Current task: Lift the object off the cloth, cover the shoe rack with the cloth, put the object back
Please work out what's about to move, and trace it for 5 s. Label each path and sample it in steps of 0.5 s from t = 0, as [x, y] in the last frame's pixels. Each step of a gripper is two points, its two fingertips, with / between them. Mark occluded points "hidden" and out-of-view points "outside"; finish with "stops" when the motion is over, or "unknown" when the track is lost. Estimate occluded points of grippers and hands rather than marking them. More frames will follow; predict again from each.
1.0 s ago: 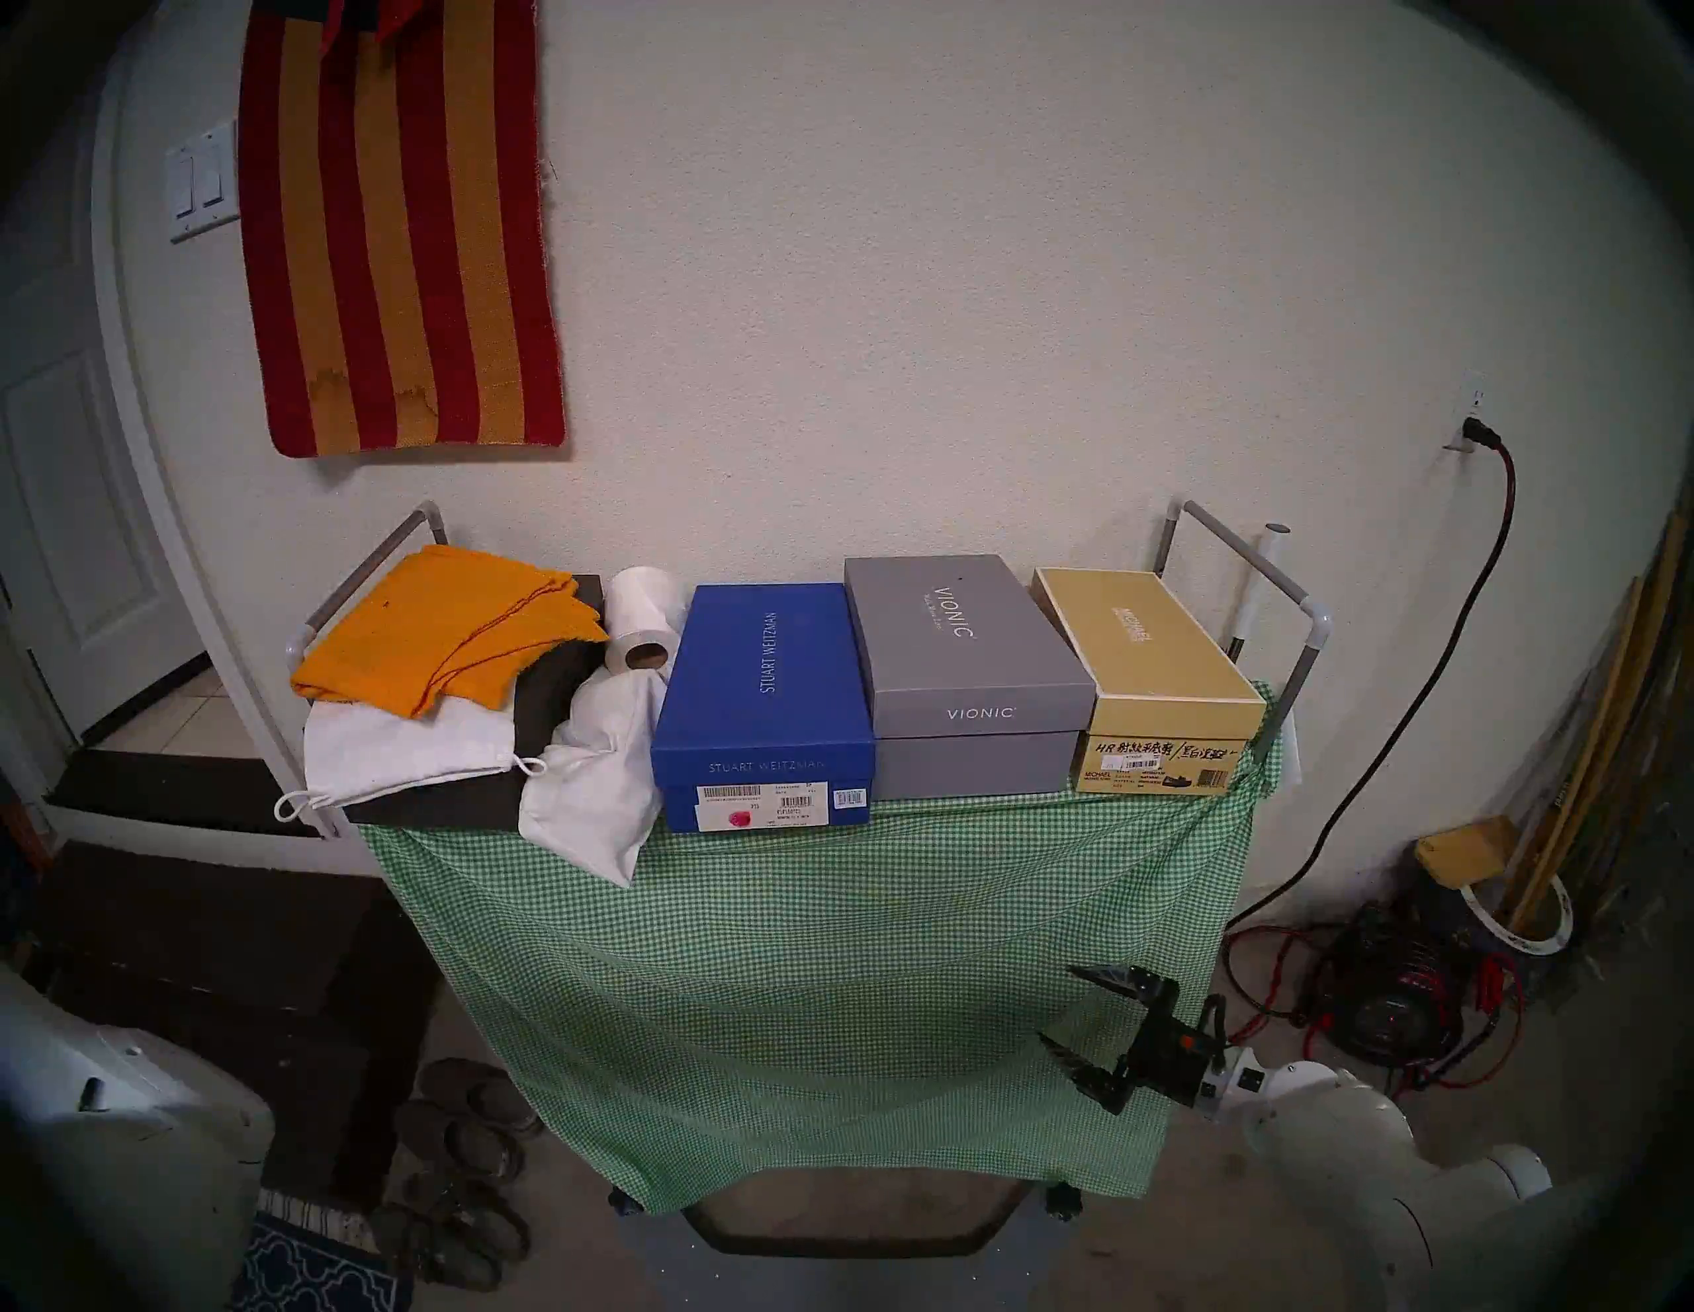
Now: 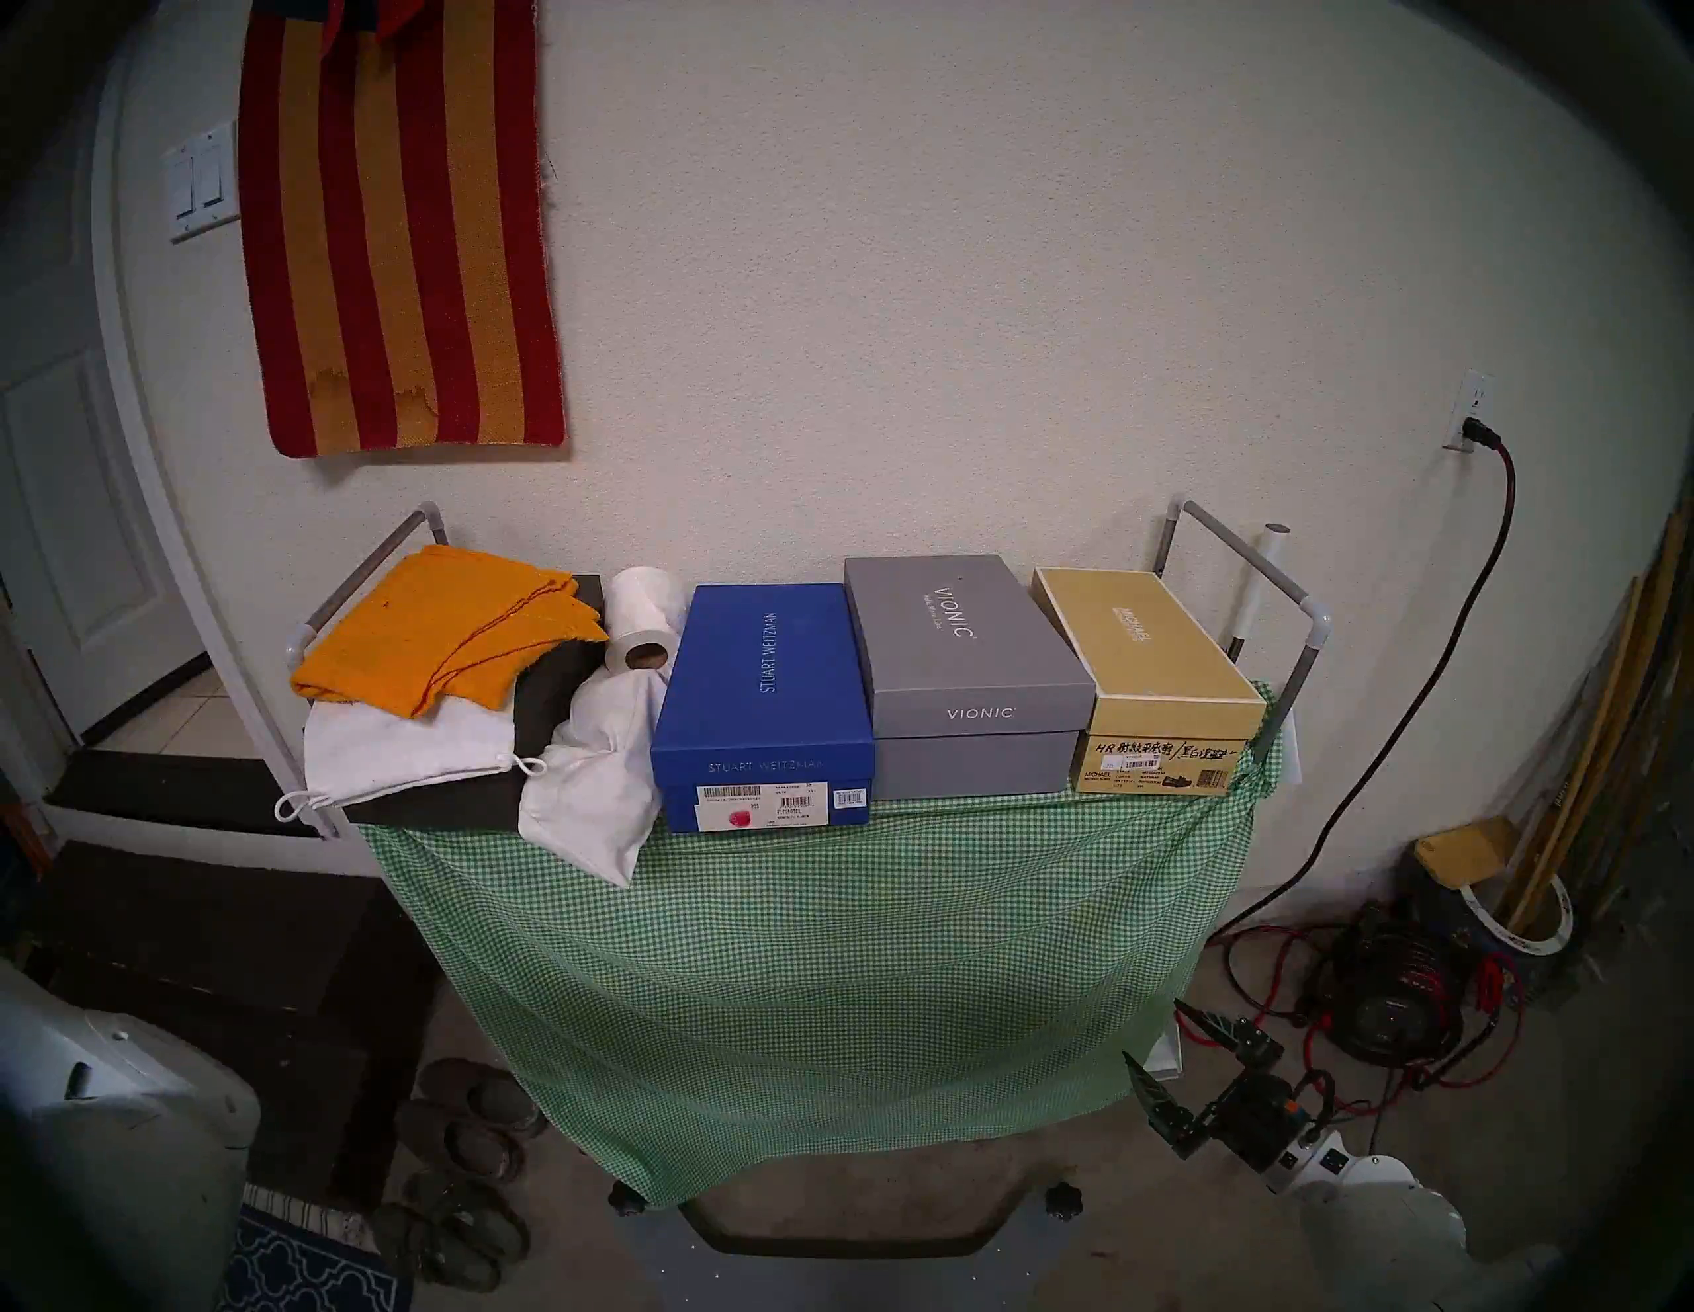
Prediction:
long dark shoehorn: hidden hidden hidden [567, 113] [783, 307] [802, 339] [786, 212] [783, 235] [768, 378] [752, 521] [762, 564]
robot's left gripper: outside outside [311, 175]/[311, 179] [480, 250]/[487, 266] [589, 383]/[594, 398] [628, 396]/[633, 410] [628, 328]/[635, 341] [628, 335]/[635, 347] [649, 456]/[654, 466] [676, 519]/[678, 529] [688, 590]/[688, 599]

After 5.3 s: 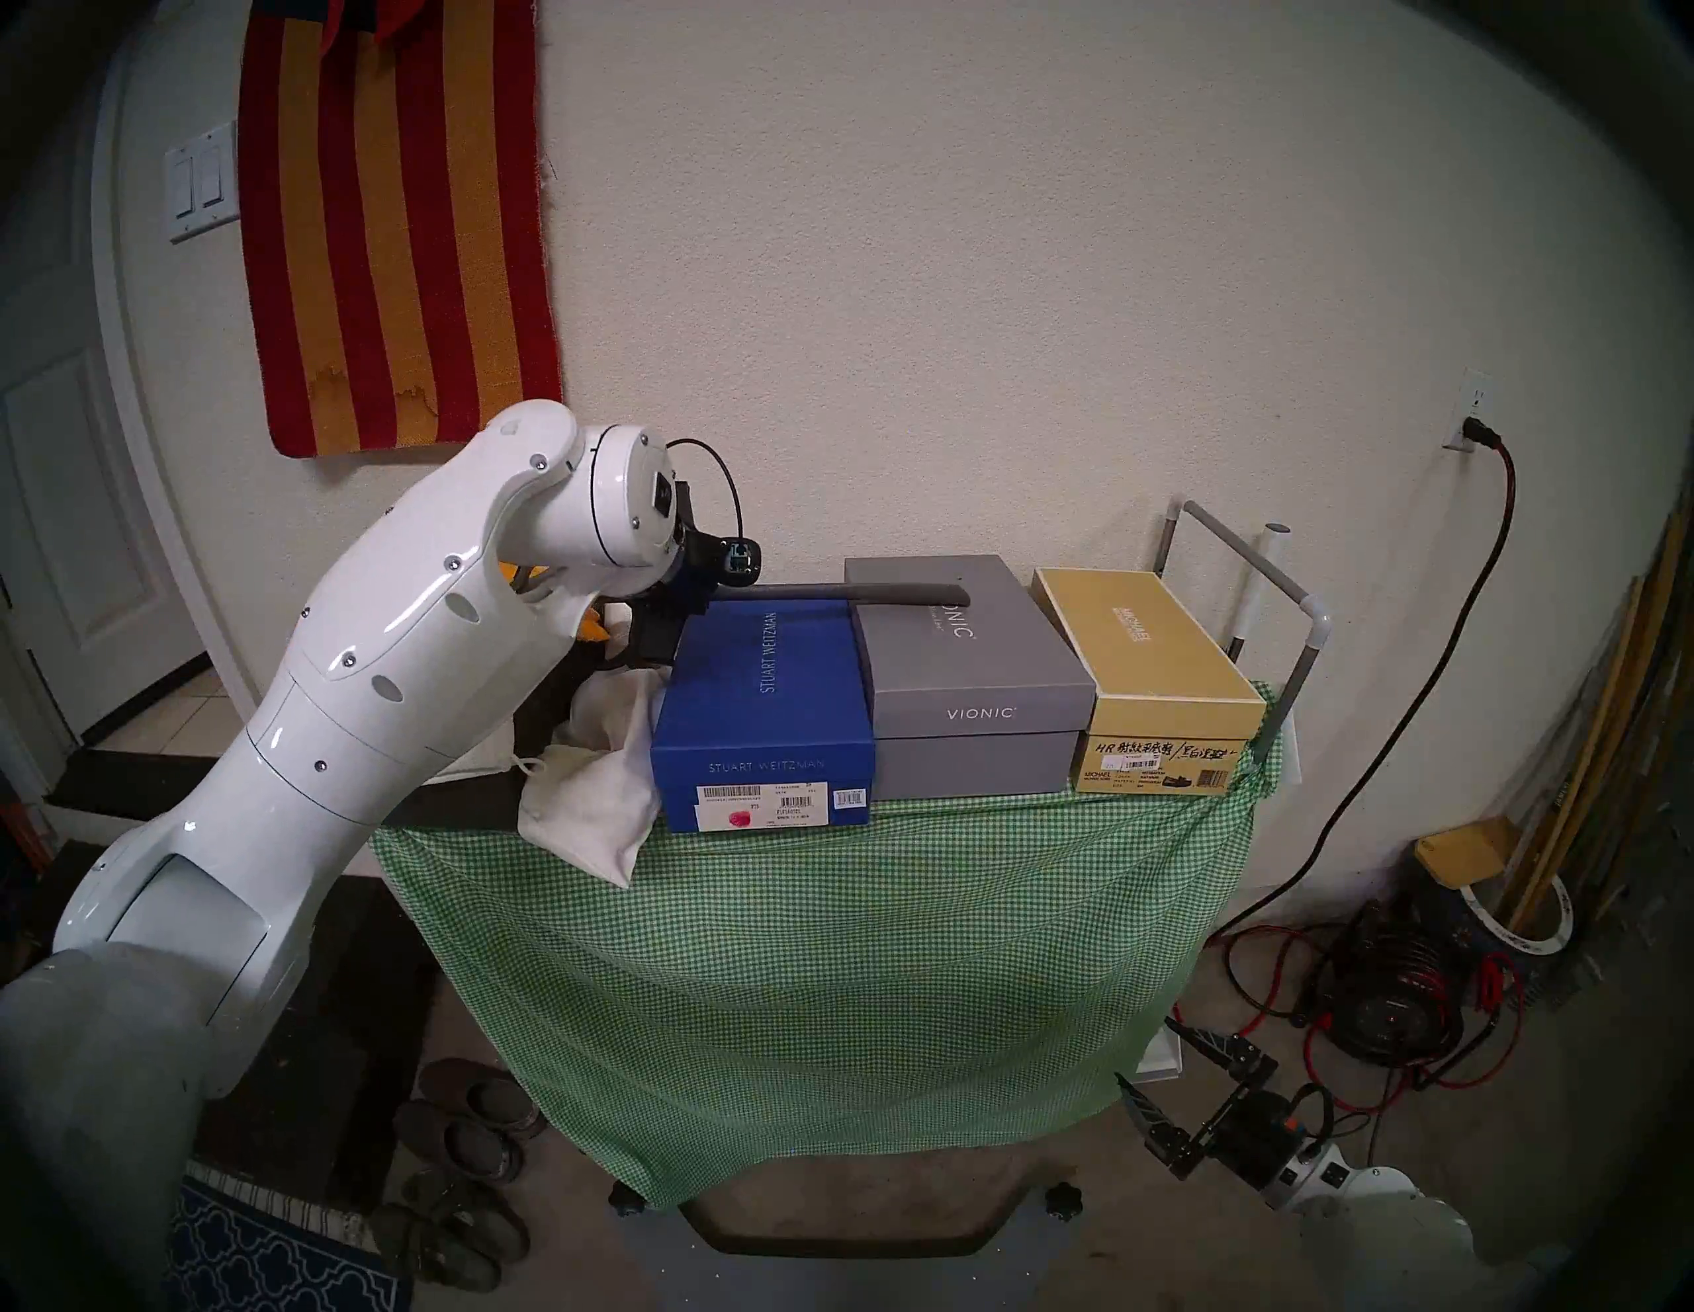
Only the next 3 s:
robot's left gripper: [704, 590]/[703, 599] [689, 591]/[688, 600] [694, 605]/[693, 615] [696, 607]/[692, 633] [692, 553]/[685, 625] [636, 435]/[657, 523] [484, 384]/[527, 471]

